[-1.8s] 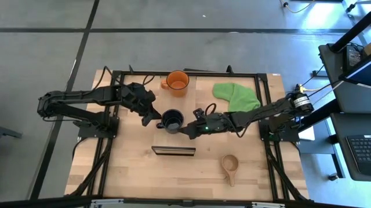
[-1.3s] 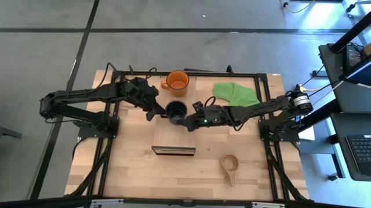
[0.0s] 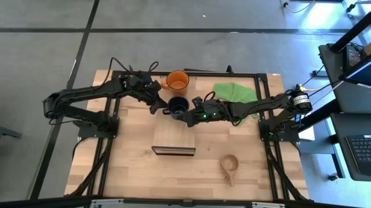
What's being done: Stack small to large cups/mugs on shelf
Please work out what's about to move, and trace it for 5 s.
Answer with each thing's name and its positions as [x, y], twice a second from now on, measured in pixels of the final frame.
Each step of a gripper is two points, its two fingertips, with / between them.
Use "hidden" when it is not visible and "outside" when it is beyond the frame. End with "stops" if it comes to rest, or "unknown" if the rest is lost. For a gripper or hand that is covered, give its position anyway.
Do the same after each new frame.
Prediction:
robot's left gripper: [168, 105]/[168, 106] [163, 100]/[164, 101] [159, 100]/[160, 101] [159, 108]/[160, 109] [162, 118]/[163, 119] [164, 113]/[165, 115] [162, 112]/[163, 113] [162, 111]/[163, 113] [161, 124]/[160, 126] [152, 118]/[151, 120] [153, 115]/[152, 118]
robot's right gripper: [177, 118]/[177, 118] [179, 122]/[179, 122] [180, 117]/[180, 117] [179, 117]/[179, 117] [179, 118]/[179, 118] [179, 118]/[179, 118] [179, 118]/[179, 118] [179, 119]/[179, 119] [182, 119]/[181, 119] [198, 95]/[198, 95] [208, 101]/[209, 101]

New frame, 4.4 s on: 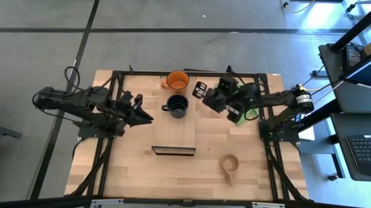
wooden cup with long handle: [230, 168] [230, 168] [230, 168] [230, 168] [230, 168] [226, 164] [217, 156] [220, 149] [227, 150] [226, 152] [228, 153]
robot's left gripper: [152, 120]/[151, 122] [153, 117]/[151, 119] [153, 115]/[152, 118] [153, 115]/[152, 117] [155, 111]/[154, 113] stops
robot's right gripper: [205, 99]/[204, 99] [198, 95]/[198, 94] [237, 131]/[238, 131] [234, 154]/[237, 152] [233, 158]/[235, 156] [235, 159]/[236, 158] [224, 152]/[225, 152] [231, 144]/[232, 144] [232, 153]/[233, 153] [235, 152]/[237, 152] [238, 153]/[239, 153]

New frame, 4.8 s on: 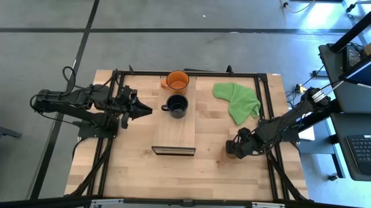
robot's right gripper: [238, 153]/[240, 153] [236, 154]/[240, 154] [236, 149]/[241, 148] [232, 162]/[232, 162] [225, 174]/[225, 174] [219, 169]/[219, 169] [211, 157]/[211, 157] [208, 156]/[208, 156] [207, 137]/[207, 137] [224, 138]/[228, 134] [229, 142]/[232, 137]

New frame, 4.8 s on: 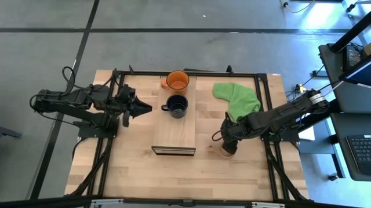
wooden cup with long handle: [225, 150] [225, 149] [225, 148] [224, 140] [223, 131] [195, 127] [175, 130] [174, 132] [174, 133] stops
robot's right gripper: [227, 141]/[230, 135] [229, 144]/[232, 139] [229, 145]/[232, 141] [232, 144]/[232, 143] [236, 126]/[236, 125] [203, 119]/[204, 118] [182, 126]/[182, 125] [182, 127]/[182, 126] [183, 127]/[184, 126] [181, 130]/[183, 128] [181, 131]/[183, 129]

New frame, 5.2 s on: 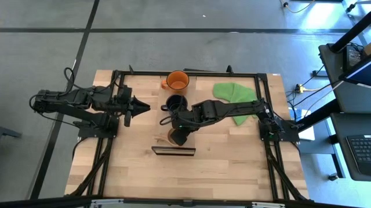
robot's left gripper: [150, 107]/[150, 109] [150, 108]/[150, 110] [150, 109]/[150, 111] [150, 109]/[150, 111] [150, 108]/[150, 110] [150, 108]/[150, 110] [150, 108]/[150, 110] [139, 104]/[137, 106] [130, 113]/[128, 115] [120, 104]/[119, 106] [121, 105]/[120, 107]
robot's right gripper: [181, 131]/[183, 128] [183, 130]/[185, 128] [183, 128]/[184, 127] [183, 125]/[183, 124] [182, 125]/[183, 123] [180, 124]/[182, 122] [181, 119]/[182, 117] [184, 112]/[185, 110] [197, 114]/[197, 111] [218, 108]/[217, 106] [230, 112]/[229, 110]

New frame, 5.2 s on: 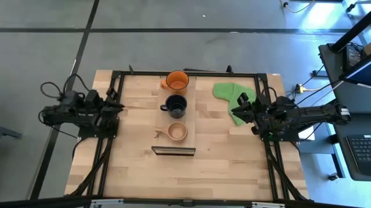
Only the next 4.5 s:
robot's left gripper: [124, 107]/[123, 109] [135, 112]/[134, 115] [139, 116]/[138, 118] [138, 115]/[137, 117] [139, 116]/[137, 118] [139, 116]/[138, 118] [139, 117]/[138, 119] stops
robot's right gripper: [233, 113]/[232, 110] [236, 113]/[235, 110] [235, 113]/[234, 111] [241, 114]/[239, 112] [237, 115]/[236, 113] [242, 106]/[241, 104] [237, 103]/[237, 102] [246, 100]/[245, 98] [240, 112]/[239, 110] [241, 112]/[240, 110]

